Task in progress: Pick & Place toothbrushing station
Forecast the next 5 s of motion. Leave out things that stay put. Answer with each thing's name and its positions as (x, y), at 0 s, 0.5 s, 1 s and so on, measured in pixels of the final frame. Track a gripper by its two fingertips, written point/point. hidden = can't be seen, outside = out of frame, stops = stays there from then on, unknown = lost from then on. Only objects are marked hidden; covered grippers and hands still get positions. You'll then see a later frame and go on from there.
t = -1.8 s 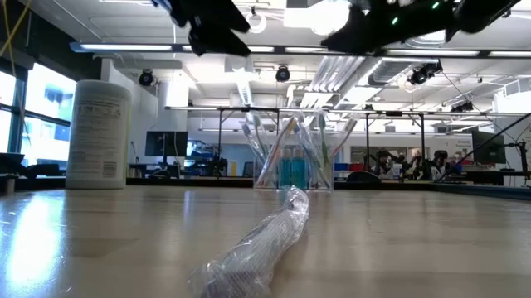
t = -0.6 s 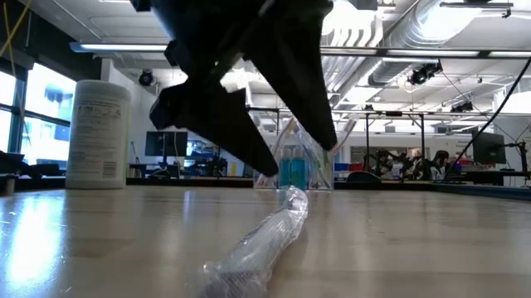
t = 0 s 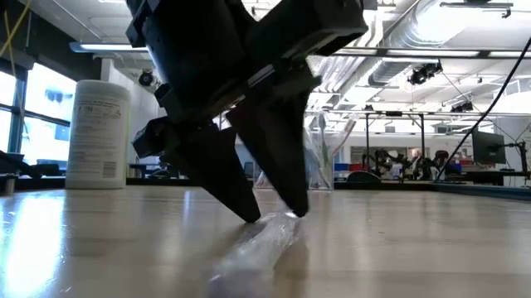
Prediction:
plastic-wrapped toothbrush: (256, 252) (197, 215) (204, 65) (249, 84) (258, 96) (260, 107) (262, 119) (265, 134) (268, 147) stops
robot's left gripper: (220, 247)/(260, 250) (238, 237)/(239, 237) (240, 72)/(240, 72) (273, 58)/(273, 58) (267, 72)/(267, 72) (263, 89)/(263, 89) (265, 103)/(265, 103) (263, 120)/(263, 120) (268, 132)/(268, 132) (267, 133)/(268, 132) (268, 127)/(273, 126)

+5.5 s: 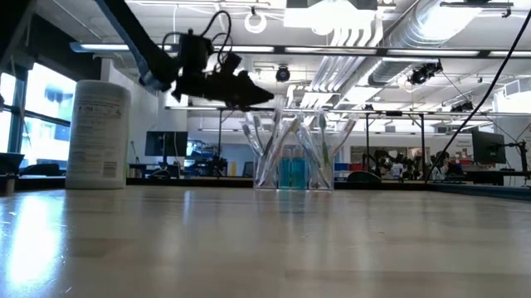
robot's left gripper: (268, 100)/(273, 97) (232, 77)/(233, 72) (193, 79)/(193, 79) (151, 47)/(151, 47) (132, 64)/(132, 64) (120, 67)/(120, 67) (119, 51)/(119, 51) (103, 71)/(103, 71) (104, 72)/(103, 72) (107, 74)/(106, 74) (115, 76)/(115, 76)
robot's right gripper: outside outside (384, 41)/(384, 41) (390, 81)/(390, 81) (395, 92)/(395, 92) (396, 97)/(395, 97) (397, 105)/(397, 105) (399, 115)/(399, 115) stops

